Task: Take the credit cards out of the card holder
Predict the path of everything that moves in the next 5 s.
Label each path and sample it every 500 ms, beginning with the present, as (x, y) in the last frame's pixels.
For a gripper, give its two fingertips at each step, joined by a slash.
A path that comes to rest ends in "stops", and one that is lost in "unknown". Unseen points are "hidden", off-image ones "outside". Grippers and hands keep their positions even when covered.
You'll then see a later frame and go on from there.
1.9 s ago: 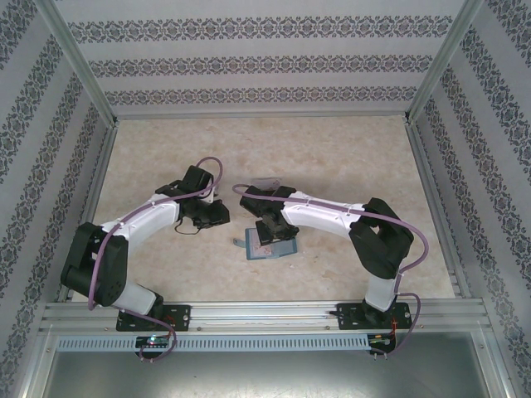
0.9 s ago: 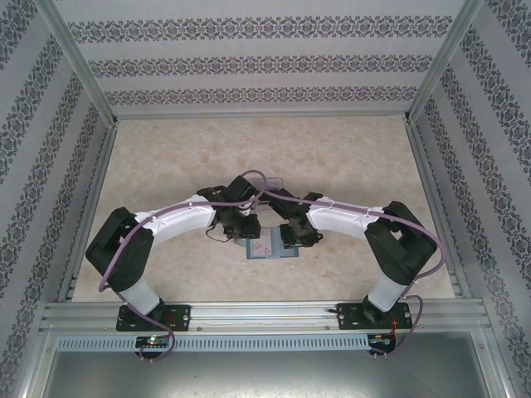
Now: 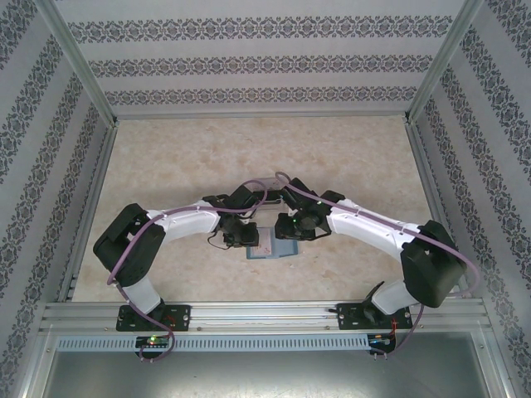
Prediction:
pink patterned card: (261, 242) (262, 242) (263, 242) (264, 241) (266, 241) (266, 241) (266, 241) (265, 241) (265, 241) (266, 241) (275, 240)
robot's right gripper: (280, 235)/(287, 235) (263, 236)/(267, 237) (264, 238)/(268, 239) (267, 240)/(272, 240) (268, 236)/(276, 237) (272, 235)/(279, 236) (270, 236)/(277, 238) (269, 238)/(276, 240) (267, 238)/(271, 239) (269, 238)/(270, 238) (279, 237)/(281, 237)

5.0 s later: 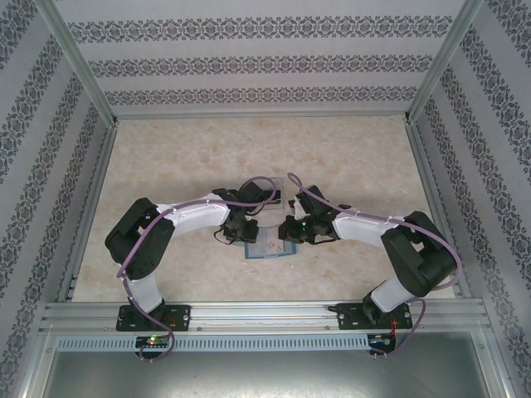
pink patterned card: (275, 240) (286, 240) (287, 225) (277, 200) (267, 180) (265, 177) (266, 180) (267, 183) (267, 188) stops
robot's left gripper: (244, 240)/(250, 240) (242, 240)/(248, 240) (243, 231)/(249, 232) (227, 234)/(233, 234) (219, 236)/(225, 235) (216, 235)/(222, 234) stops
robot's right gripper: (279, 237)/(281, 237) (289, 235)/(289, 236) (288, 222)/(289, 221) (283, 201)/(283, 200) (275, 183)/(275, 183) (268, 177)/(268, 177) (265, 181)/(265, 180) (266, 188)/(266, 188) (265, 193)/(265, 190) (272, 191)/(272, 186) (270, 179)/(271, 174)

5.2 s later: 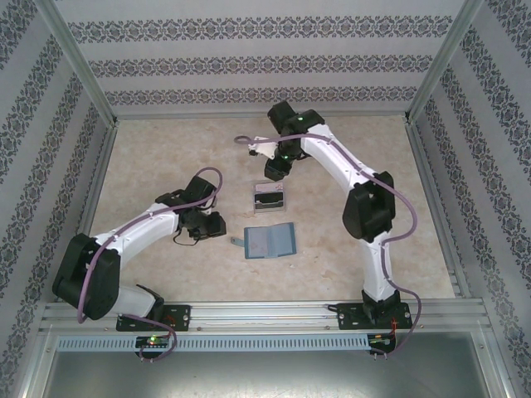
robot's left gripper: (217, 234)/(223, 232) (220, 229)/(226, 228) (217, 223)/(223, 221) (207, 214)/(213, 213) (205, 218)/(211, 216) (205, 218)/(211, 216) (207, 218)/(213, 216) (215, 222)/(221, 221) (220, 220)/(226, 219) (227, 220)/(233, 219) (240, 228)/(245, 228)
robot's right gripper: (270, 176)/(272, 170) (273, 185)/(278, 183) (262, 219)/(269, 219) (247, 235)/(255, 237) (243, 242)/(251, 243) (244, 242)/(252, 243) (252, 242)/(262, 243) (263, 242)/(274, 241) (271, 241)/(283, 239) (276, 239)/(289, 237) (290, 238)/(305, 236)

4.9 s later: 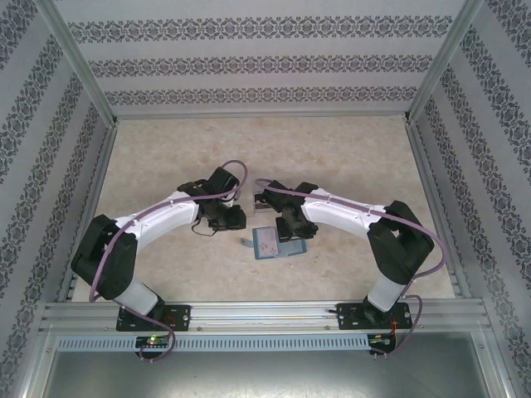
robot's left gripper: (237, 227)/(243, 226) (252, 242)/(258, 242) (256, 243)/(261, 243) (269, 234)/(274, 234) (275, 241)/(281, 241) (281, 240)/(284, 240) (286, 240)/(289, 240) (286, 237)/(289, 237) (273, 239)/(276, 240) (258, 237)/(261, 237) (255, 240)/(258, 240)
robot's right gripper: (287, 238)/(302, 236) (299, 241)/(313, 241) (289, 231)/(296, 232) (293, 229)/(300, 231) (306, 235)/(312, 237) (307, 242)/(308, 242) (306, 244)/(307, 244) (306, 234)/(307, 234) (295, 231)/(296, 231) (275, 232)/(276, 233) (274, 236)/(276, 237)

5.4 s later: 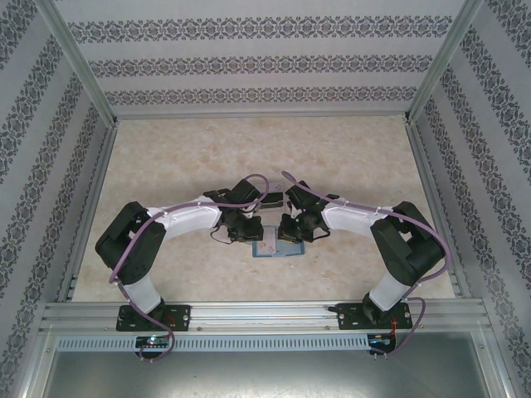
robot's right gripper: (280, 239)/(282, 239) (276, 236)/(281, 238) (270, 234)/(274, 236) (271, 237)/(275, 238) (274, 237)/(278, 238) (274, 234)/(279, 235) (273, 235)/(278, 237) (275, 238)/(280, 239) (272, 237)/(276, 239) (271, 238)/(274, 239) (275, 236)/(276, 236)

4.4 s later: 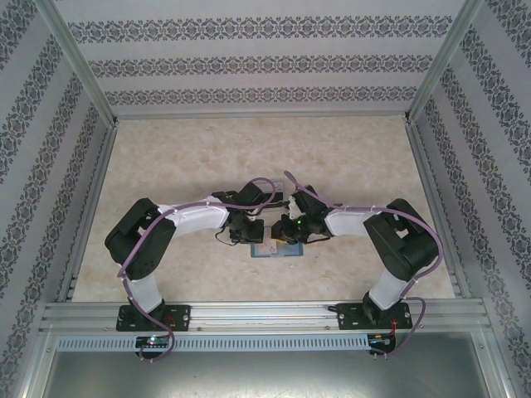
pink patterned card: (268, 240) (272, 239) (279, 239) (287, 238) (285, 219) (275, 193) (269, 182) (268, 182) (267, 180) (267, 180) (269, 184)
robot's left gripper: (256, 242)/(259, 242) (256, 242)/(259, 242) (256, 242)/(259, 242) (256, 241)/(258, 241) (254, 237)/(257, 237) (240, 231)/(243, 231) (233, 234)/(236, 234) (230, 238)/(233, 238) (227, 237)/(230, 236) stops
robot's right gripper: (271, 238)/(274, 239) (274, 236)/(275, 237) (285, 234)/(286, 234) (291, 233)/(292, 233) (288, 220)/(289, 220) (278, 189)/(279, 188) (276, 181)/(276, 180) (271, 183)/(271, 182) (271, 182)/(271, 182) (267, 178)/(267, 178) (268, 185)/(268, 185)

